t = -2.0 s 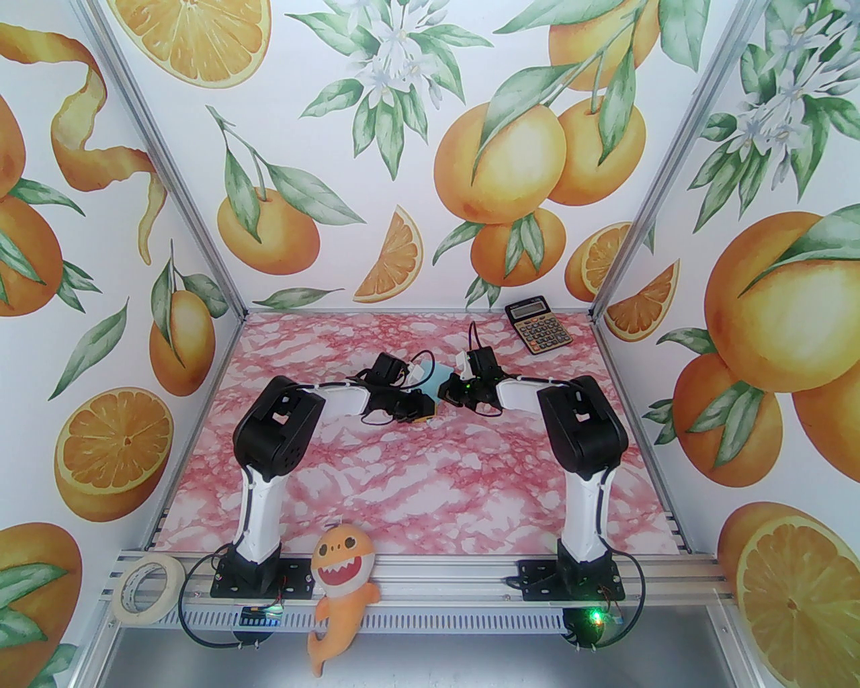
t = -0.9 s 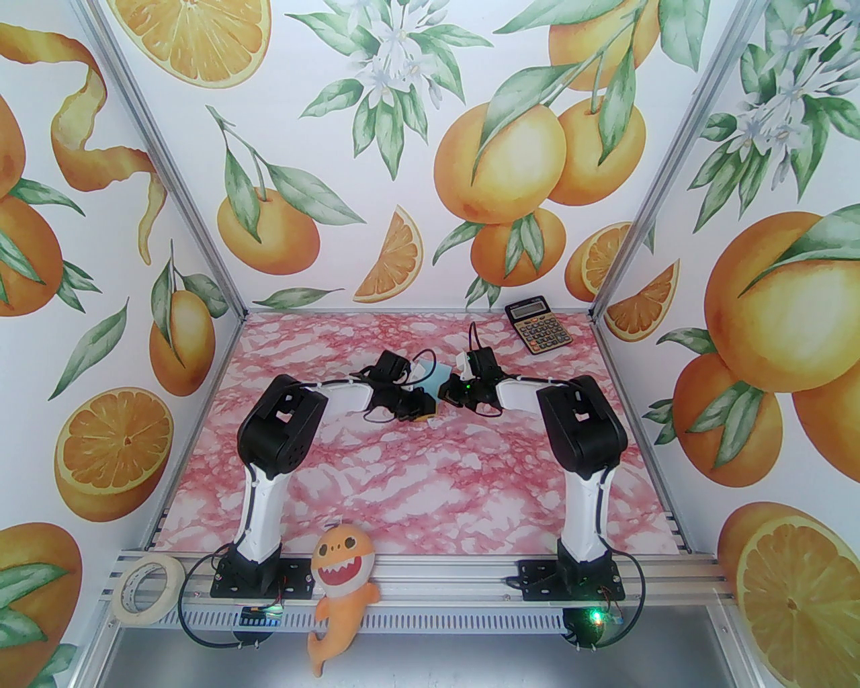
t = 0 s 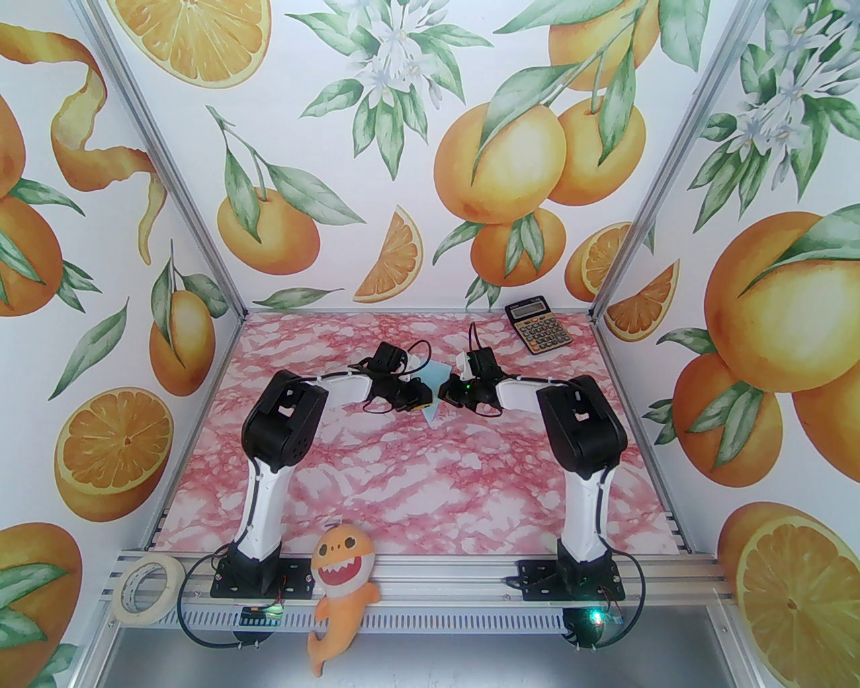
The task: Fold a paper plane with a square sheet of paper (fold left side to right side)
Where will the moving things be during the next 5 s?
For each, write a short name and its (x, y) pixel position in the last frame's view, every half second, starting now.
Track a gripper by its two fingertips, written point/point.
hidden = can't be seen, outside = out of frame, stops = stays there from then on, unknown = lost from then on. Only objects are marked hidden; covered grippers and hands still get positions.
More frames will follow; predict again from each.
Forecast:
left gripper: (431, 404)/(431, 400) (430, 406)/(430, 402) (426, 387)/(426, 383) (423, 391)/(423, 387) (422, 394)/(422, 390) (422, 394)/(422, 390) (422, 394)/(422, 390) (422, 394)/(422, 390) (418, 385)/(418, 381) (415, 376)/(415, 372) (417, 372)/(417, 368)
right gripper: (439, 398)/(439, 394) (439, 398)/(439, 394) (439, 398)/(439, 394) (438, 396)/(438, 392) (428, 400)/(428, 396) (419, 410)/(419, 406) stops

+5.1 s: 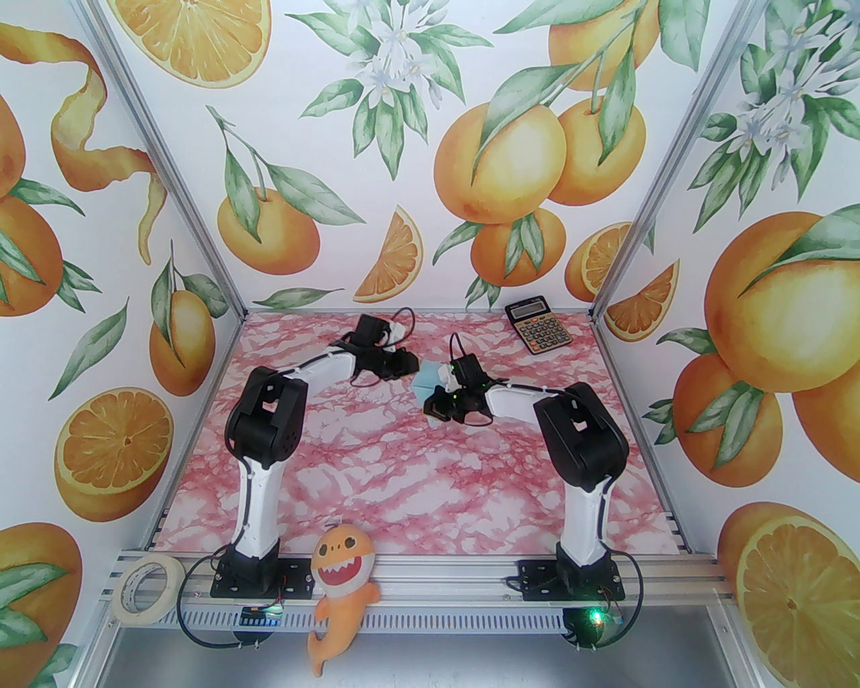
left gripper: (418, 371)/(418, 367) (426, 389)/(426, 385) stops
right gripper: (423, 413)/(423, 409) (422, 407)/(422, 403) (423, 412)/(423, 408) (430, 426)/(430, 422) (433, 413)/(433, 409) (434, 396)/(434, 392) stops

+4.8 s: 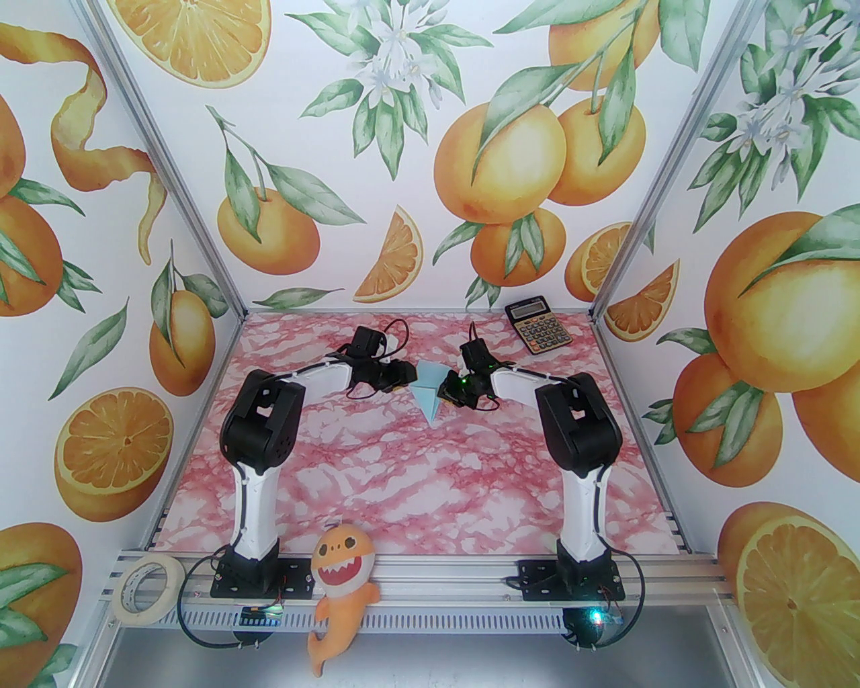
left gripper: (415, 380)/(415, 376) (429, 402)/(429, 398) (423, 393)/(423, 389) (418, 385)/(418, 380) (415, 378)/(415, 374) (418, 380)/(418, 376) (421, 383)/(421, 378) (425, 384)/(424, 378) (429, 384)/(427, 377) (426, 386)/(425, 379) (430, 386)/(427, 370)

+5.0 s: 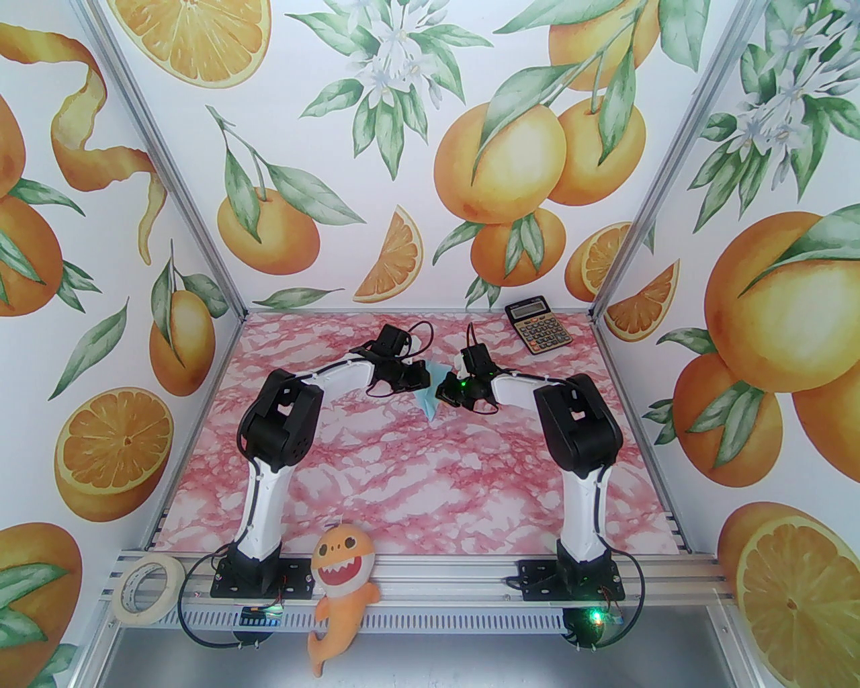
left gripper: (430, 386)/(427, 370) (434, 384)/(430, 368) (436, 386)/(432, 372) (437, 390)/(435, 382) (434, 399)/(432, 388) (432, 408)/(429, 395) (432, 410)/(430, 394) (431, 411)/(430, 395) (431, 409)/(430, 393) (428, 392)/(428, 382) (427, 386)/(427, 378)

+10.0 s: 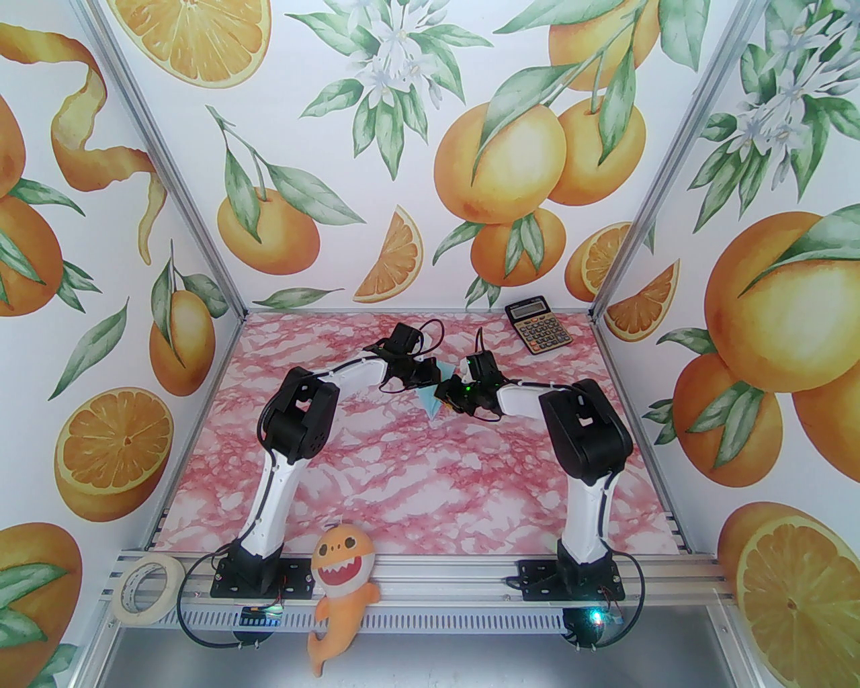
left gripper: (441, 382)/(437, 364) (437, 376)/(434, 365) (437, 384)/(434, 374) (439, 386)/(438, 378) (441, 387)/(439, 380) (427, 391)/(427, 386) stops

